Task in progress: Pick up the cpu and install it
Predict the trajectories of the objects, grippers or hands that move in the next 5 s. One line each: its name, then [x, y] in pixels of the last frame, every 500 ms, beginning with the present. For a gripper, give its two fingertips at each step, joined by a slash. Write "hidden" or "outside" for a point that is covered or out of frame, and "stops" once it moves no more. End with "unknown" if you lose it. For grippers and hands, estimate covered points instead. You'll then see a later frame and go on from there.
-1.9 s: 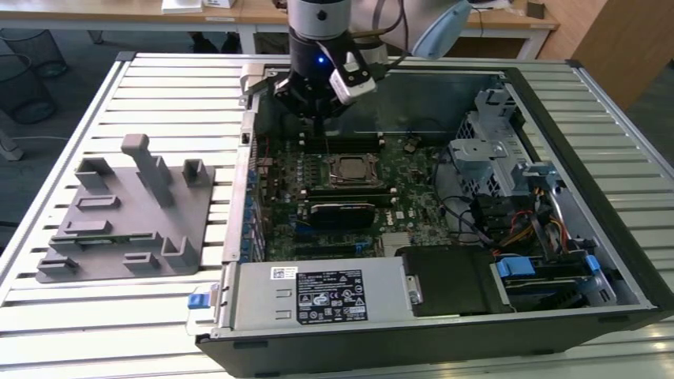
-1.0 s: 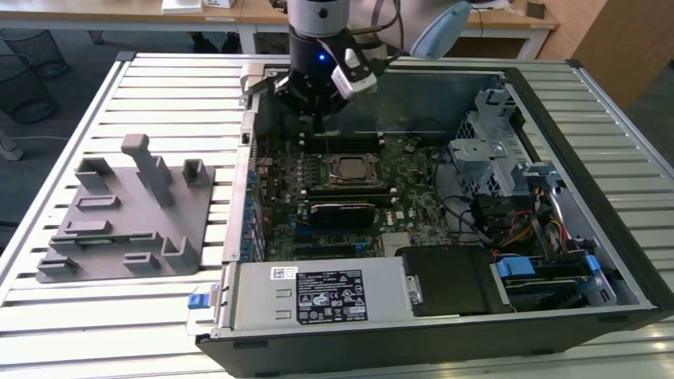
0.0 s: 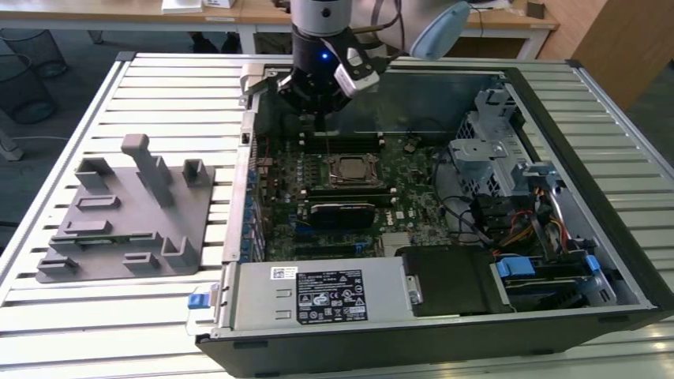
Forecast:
metal CPU socket lever: [326, 140] [329, 140] [331, 140] [340, 143] [348, 146] stops
gripper: [319, 140]/[318, 140] [322, 140]/[322, 140] [326, 140]/[325, 140] [326, 140]/[326, 140] [326, 140]/[326, 140] [327, 141]/[326, 141] [329, 141]/[329, 141] [333, 141]/[332, 141] stops

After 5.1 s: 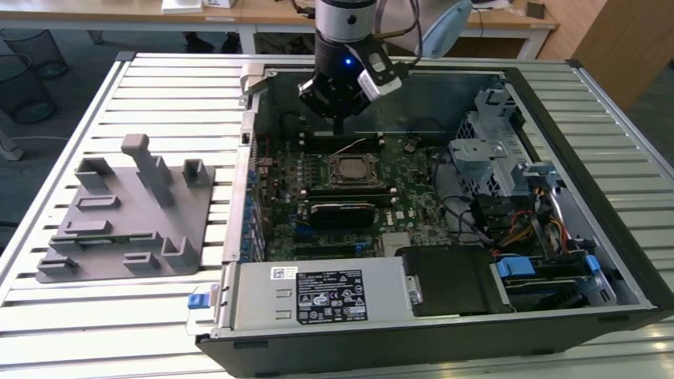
gripper: [336, 142]/[336, 142] [337, 145]/[337, 146] [340, 147]/[339, 147] [341, 149]/[341, 149] [341, 150]/[341, 150] [341, 151]/[341, 151] [342, 153]/[342, 153] [344, 153]/[344, 153] stops

